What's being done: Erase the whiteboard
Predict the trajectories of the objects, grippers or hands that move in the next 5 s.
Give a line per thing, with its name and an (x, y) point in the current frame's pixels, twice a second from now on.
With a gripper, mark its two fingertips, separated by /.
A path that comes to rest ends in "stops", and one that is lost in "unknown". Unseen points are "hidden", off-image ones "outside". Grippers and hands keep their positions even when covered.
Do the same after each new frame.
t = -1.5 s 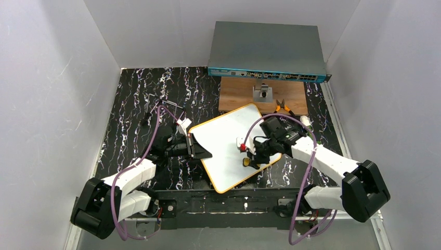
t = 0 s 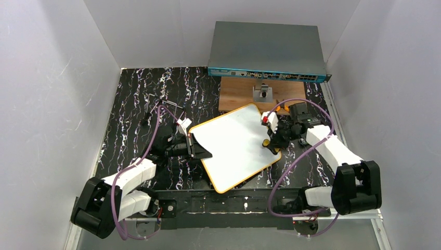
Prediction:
yellow-framed whiteboard: (236, 146) (235, 147) (233, 148) (231, 146) (227, 142) (226, 141) (224, 140) (221, 139) (218, 138) stops
small yellow and black eraser: (271, 146) (276, 148) (274, 148) (274, 145) (272, 143) (269, 139) (265, 139) (260, 143) (254, 146) (241, 158) (274, 152)
robot's left gripper: (212, 156)/(212, 156) (212, 157)/(212, 157) (211, 159)/(211, 159) (208, 157)/(208, 157) (207, 155)/(207, 155) (207, 154)/(207, 154) (207, 154)/(207, 154) (205, 155)/(205, 155) (203, 152)/(203, 152) (204, 151)/(204, 151) (198, 147)/(198, 147)
robot's right gripper: (269, 146)/(269, 146) (275, 150)/(275, 150) (262, 157)/(262, 157) (273, 146)/(273, 146) (270, 144)/(270, 144) (267, 138)/(267, 138) (251, 145)/(251, 144) (254, 148)/(254, 148) (251, 147)/(251, 147) (236, 167)/(236, 167) (281, 155)/(281, 155)

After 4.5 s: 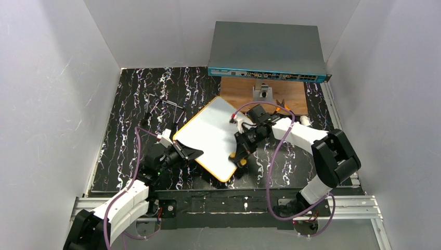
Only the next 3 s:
yellow-framed whiteboard: (217, 137) (219, 135) (221, 138) (225, 143) (229, 145) stops
small yellow and black eraser: (238, 159) (272, 153) (278, 157) (281, 163) stops
robot's right gripper: (236, 161)/(236, 161) (268, 147)/(268, 147) (280, 162)/(286, 156) (279, 150)/(288, 134) (267, 128)/(267, 107) (259, 133)/(259, 117) (254, 132)/(254, 131)

